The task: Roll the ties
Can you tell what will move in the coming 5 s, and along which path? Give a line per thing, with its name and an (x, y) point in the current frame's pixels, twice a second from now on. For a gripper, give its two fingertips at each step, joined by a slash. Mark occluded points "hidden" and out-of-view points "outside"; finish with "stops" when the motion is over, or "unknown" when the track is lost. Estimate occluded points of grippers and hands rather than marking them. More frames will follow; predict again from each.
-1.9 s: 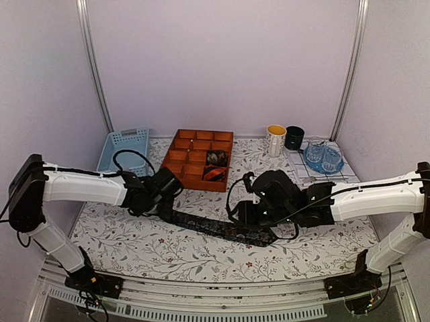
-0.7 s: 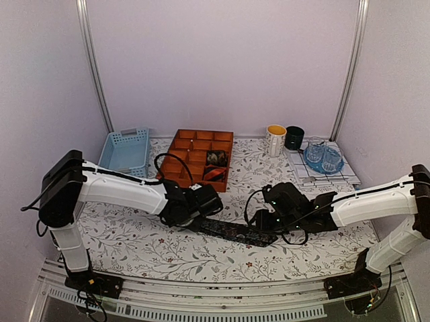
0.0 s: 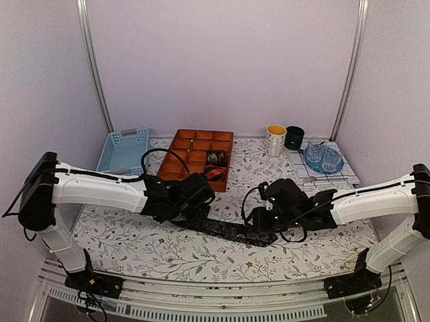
dark floral tie: (222, 227) (222, 227) (222, 227) (222, 227) (222, 227) (222, 227) (222, 227) (221, 226) (215, 222) stops
robot's left gripper: (185, 206)/(205, 214) (150, 196)/(167, 193) (152, 201)/(163, 195) (161, 208)/(170, 201) (165, 212)/(174, 205) (173, 213)/(181, 207) (178, 215)/(184, 211) (179, 212)/(182, 210) (173, 205)/(176, 204) (171, 201)/(175, 202) (180, 203)/(188, 208)
robot's right gripper: (245, 222)/(255, 223) (211, 207)/(218, 208) (177, 206)/(182, 207) (183, 217)/(187, 218) (187, 221)/(191, 221) (187, 220)/(191, 221) (188, 220)/(191, 221) (188, 223)/(192, 224) (213, 200)/(220, 201) (235, 221)/(242, 221) (247, 232)/(254, 232)

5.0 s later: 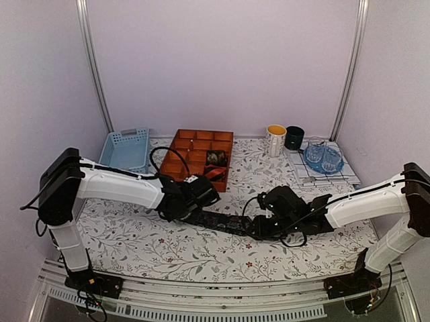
robot's left gripper: (180, 203)/(190, 208) (188, 204)/(204, 213) (198, 211)/(214, 220) (185, 194)/(206, 201) (156, 202)/(170, 197) (165, 204)/(175, 198) (169, 209)/(179, 203) (176, 208)/(186, 203) (182, 211)/(190, 206) (186, 210)/(191, 207) (184, 207)/(188, 205)
robot's right gripper: (247, 232)/(254, 233) (246, 231)/(254, 232) (246, 231)/(253, 231) (237, 220)/(245, 221) (194, 201)/(201, 202) (188, 211)/(194, 212) (196, 214)/(201, 215) (199, 216)/(204, 217) (200, 216)/(204, 217) (200, 216)/(204, 217) (207, 222)/(212, 223)

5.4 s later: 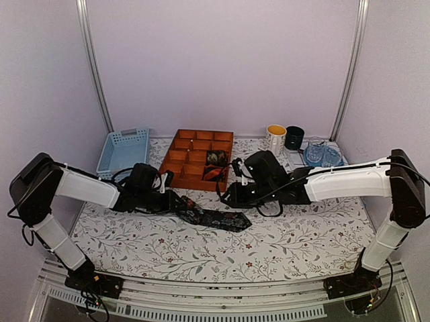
robot's left gripper: (182, 207)/(186, 206) (181, 206)/(185, 205) (180, 203)/(185, 203) (182, 201)/(187, 203) (182, 202)/(187, 204) (183, 201)/(190, 205) (191, 202)/(205, 212) (201, 210)/(216, 221) (210, 212)/(227, 225) (191, 198)/(212, 209) (152, 185)/(170, 183)
robot's right gripper: (222, 200)/(227, 200) (233, 220)/(238, 220) (228, 229)/(232, 229) (224, 234)/(228, 234) (223, 235)/(231, 235) (233, 210)/(243, 211) (245, 221)/(254, 223) (246, 220)/(256, 222) (246, 220)/(255, 222) (244, 220)/(253, 221) (236, 218)/(244, 218)

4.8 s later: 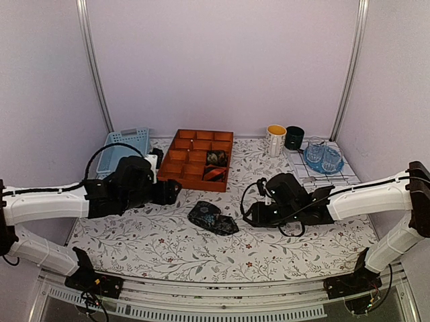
robot's left gripper: (161, 184)/(181, 187) (155, 187)/(171, 185) (155, 192)/(170, 191) (159, 199)/(174, 197) (160, 203)/(178, 200) (166, 208)/(183, 205) (173, 206)/(189, 203) (187, 206)/(201, 203) (196, 213)/(206, 210) (199, 211)/(205, 209) (192, 210)/(204, 208)
robot's right gripper: (243, 218)/(252, 219) (228, 232)/(235, 232) (228, 242)/(233, 242) (229, 237)/(235, 238) (203, 205)/(209, 205) (202, 206)/(207, 207) (211, 221)/(216, 221) (212, 221)/(217, 221) (216, 224)/(221, 224) (217, 225)/(221, 225) (211, 210)/(218, 211)

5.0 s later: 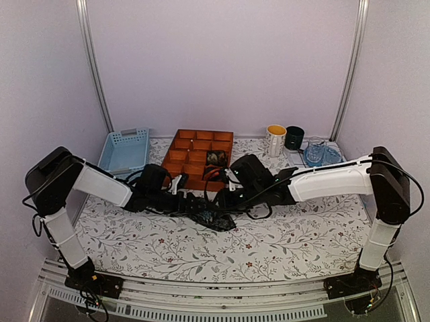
dark floral tie: (211, 216) (211, 216) (211, 216) (211, 216) (211, 216) (210, 214) (210, 212) (214, 216) (218, 221) (222, 225) (225, 227)
robot's left gripper: (191, 210)/(204, 207) (182, 212)/(198, 207) (181, 207)/(196, 201) (192, 209)/(204, 203) (197, 210)/(202, 206) (194, 206)/(198, 205) (197, 202)/(203, 204) (204, 203)/(209, 207) (208, 204)/(219, 214) (215, 207)/(230, 222) (224, 214)/(232, 222)
robot's right gripper: (210, 208)/(217, 209) (203, 201)/(208, 201) (207, 211)/(211, 211) (208, 212)/(212, 213) (208, 213)/(212, 213) (214, 217)/(219, 218) (234, 208)/(240, 209) (248, 223)/(254, 224) (256, 227)/(262, 228) stops

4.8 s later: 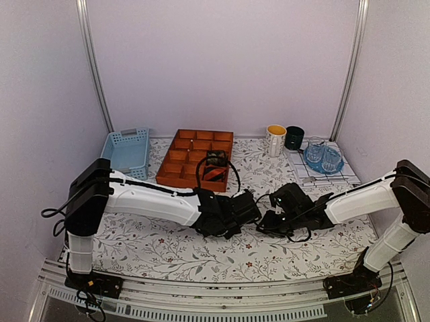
dark floral tie: (225, 227) hidden (239, 231) (238, 231) (237, 232) (237, 232) (238, 232) (239, 234) (241, 237) (238, 234) (236, 232)
robot's left gripper: (220, 210)/(232, 222) (228, 219)/(235, 227) (237, 231)/(245, 244) (231, 224)/(248, 249) (217, 210)/(241, 234) (190, 192)/(214, 196) (201, 199)/(222, 201) (210, 213)/(228, 215) (224, 219)/(239, 220) (221, 217)/(237, 218) (212, 215)/(231, 216)
robot's right gripper: (257, 228)/(263, 230) (260, 225)/(266, 226) (269, 218)/(275, 221) (270, 218)/(276, 221) (270, 217)/(277, 220) (246, 209)/(253, 211) (236, 223)/(242, 225) (240, 229)/(247, 231) (243, 235)/(249, 237) (245, 225)/(253, 228) (247, 236)/(260, 243)

